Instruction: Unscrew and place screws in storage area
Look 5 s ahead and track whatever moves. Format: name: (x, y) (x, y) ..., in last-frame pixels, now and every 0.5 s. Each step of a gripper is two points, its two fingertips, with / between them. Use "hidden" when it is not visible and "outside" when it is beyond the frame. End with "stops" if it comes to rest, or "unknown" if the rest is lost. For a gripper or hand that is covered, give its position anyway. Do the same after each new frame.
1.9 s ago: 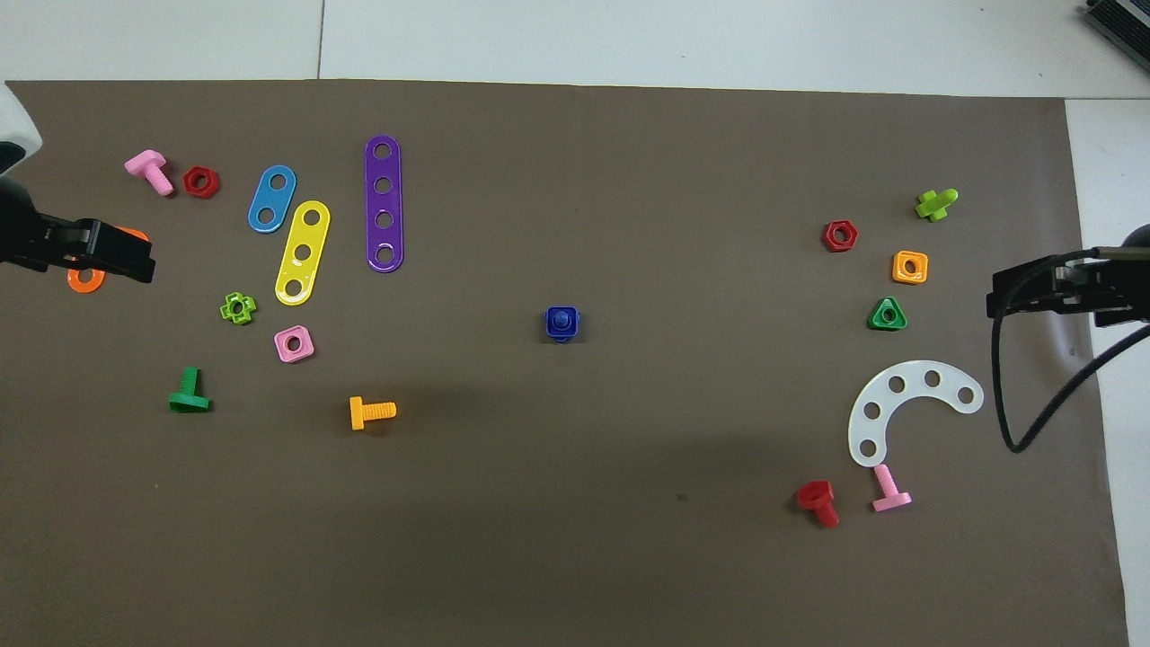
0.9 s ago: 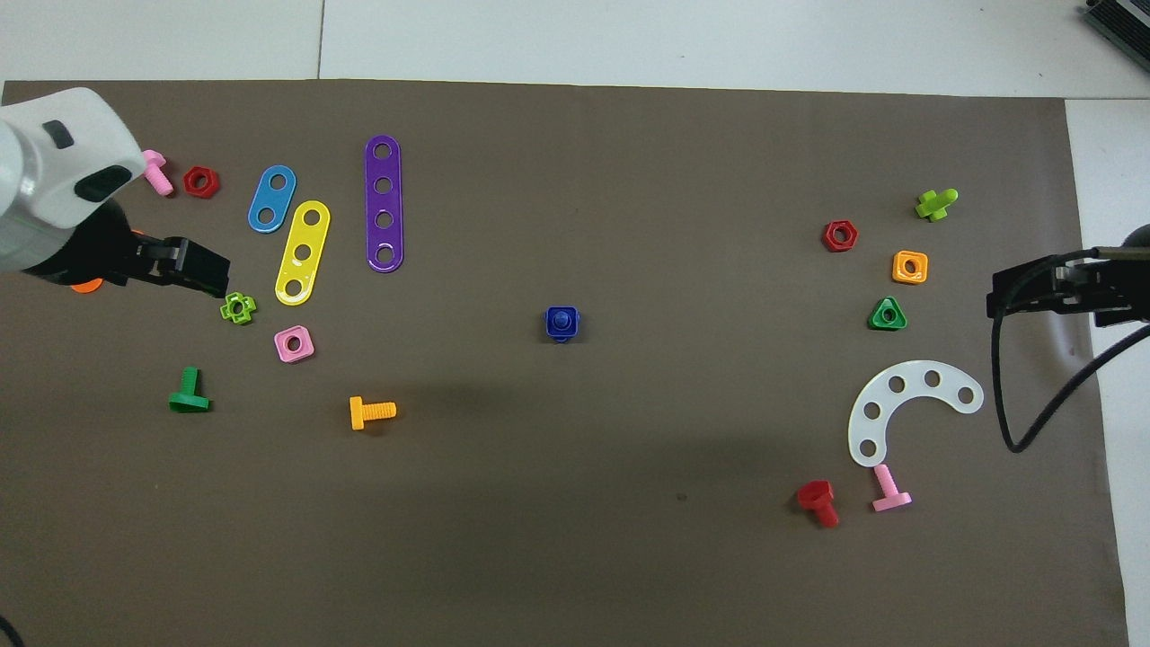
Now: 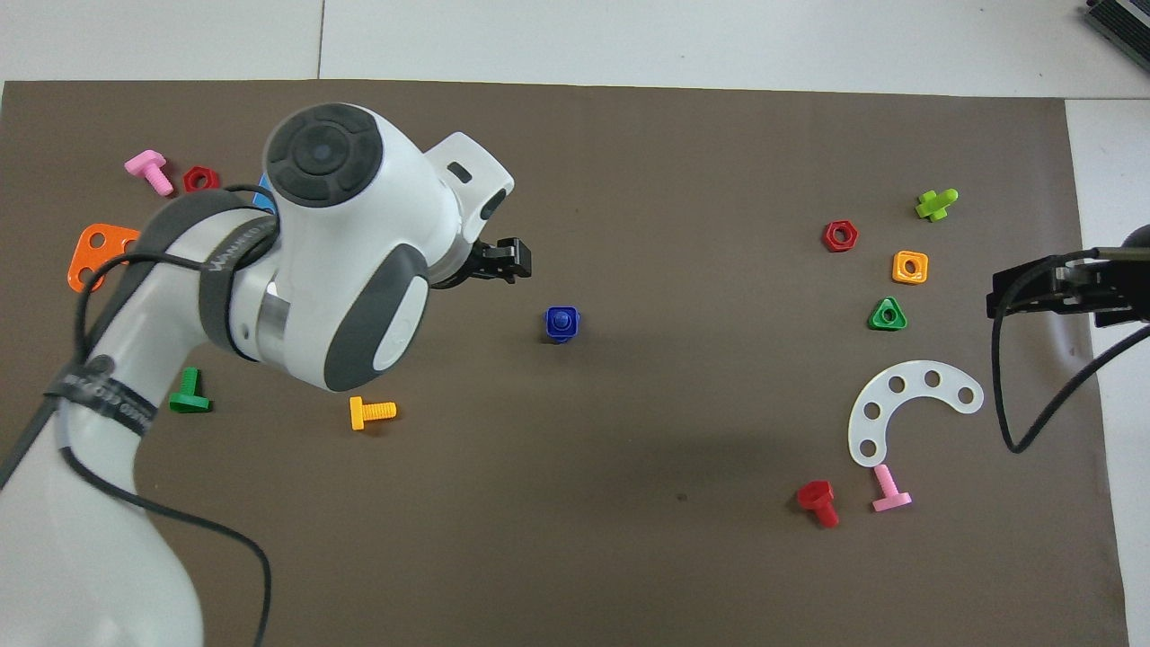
blue square nut: (561, 322) (561, 322) (561, 322) (561, 322) (561, 322) (561, 322) hidden hidden hidden (485, 271) (389, 263)
robot's left gripper: (505, 274)/(432, 277) (584, 284)/(524, 287) (588, 303)/(532, 303) (592, 316)/(538, 315) (587, 317)/(541, 316) (582, 320)/(539, 318) (577, 321)/(542, 320) (572, 322)/(541, 321) (571, 318)/(539, 316) (528, 282)/(494, 283) (405, 250)/(371, 249)

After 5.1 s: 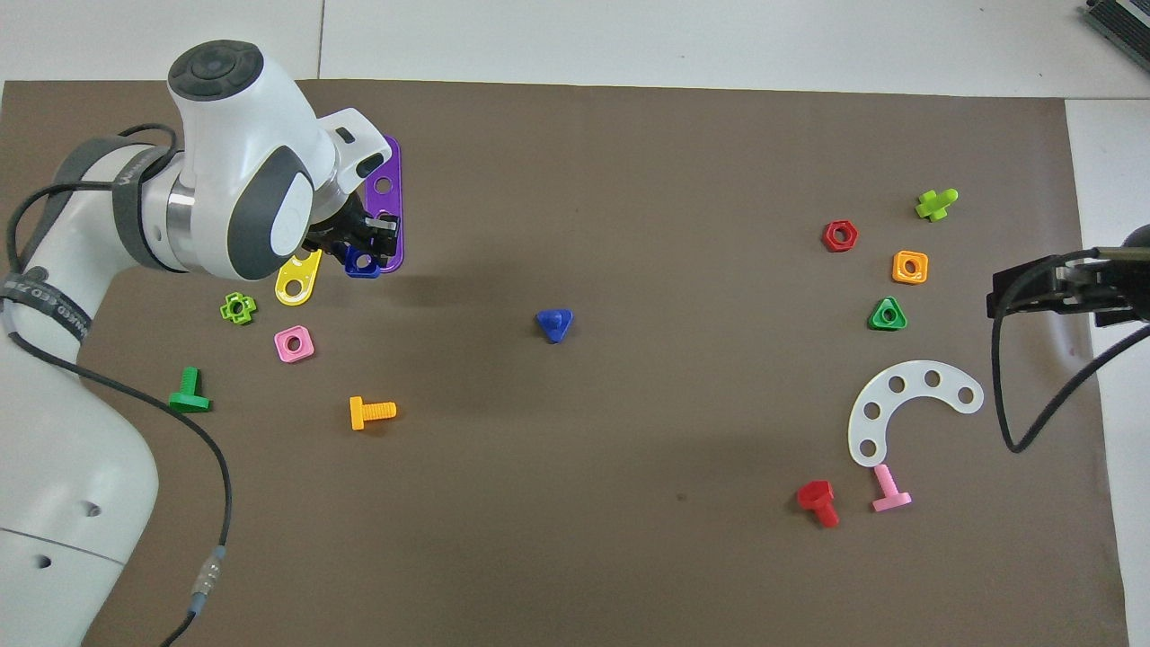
blue square nut: (363, 261) (361, 306) (367, 328) stops
blue screw with triangular head: (555, 325) (555, 325) (555, 325) (555, 325) (555, 325) hidden hidden hidden hidden (837, 289) (834, 296)
robot's left gripper: (386, 260)/(353, 258) (383, 311)/(351, 308) (392, 311)/(332, 306) (304, 266)/(234, 267) (160, 268)/(75, 266) (114, 288)/(17, 285) stops
robot's right gripper: (1096, 315)/(994, 307) (1096, 315)/(994, 307) (1095, 316)/(994, 308) (921, 301)/(832, 300) (629, 319)/(557, 314) (581, 310)/(523, 309) (577, 323)/(535, 324) (561, 326)/(548, 327) (625, 278)/(611, 277) (830, 280)/(816, 280) (847, 300)/(834, 300)

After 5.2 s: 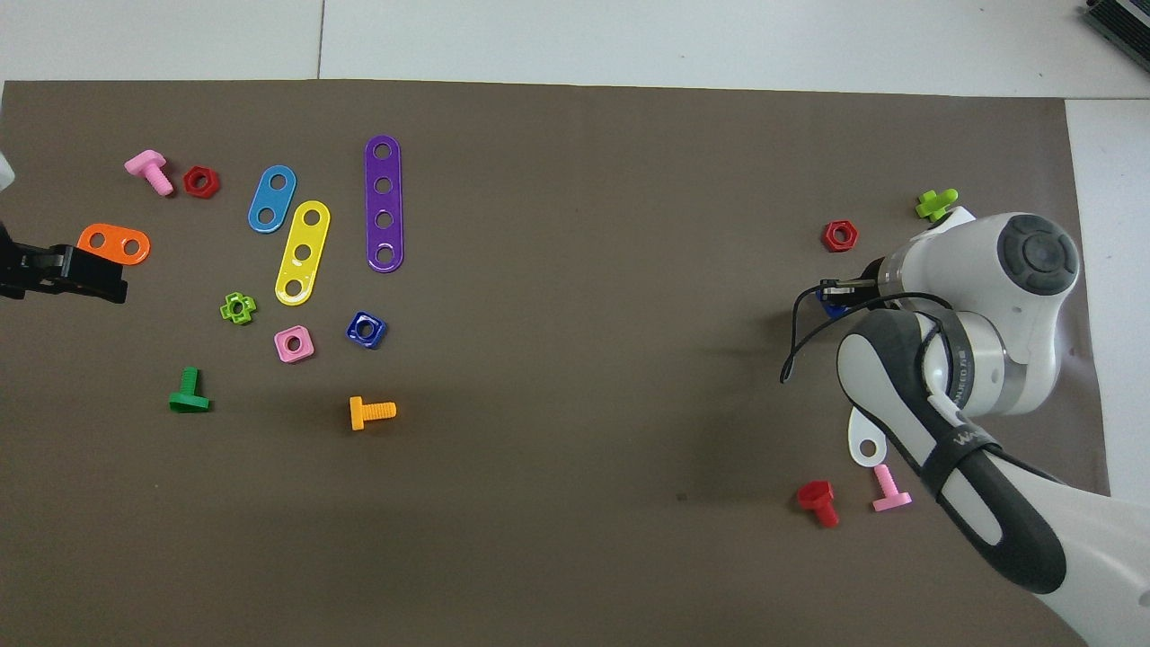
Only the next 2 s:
robot's right gripper: (845, 302)/(832, 302) (882, 273)/(827, 272) (1029, 283)/(942, 279) (1148, 311)/(1045, 300) (1134, 325)/(1032, 314)

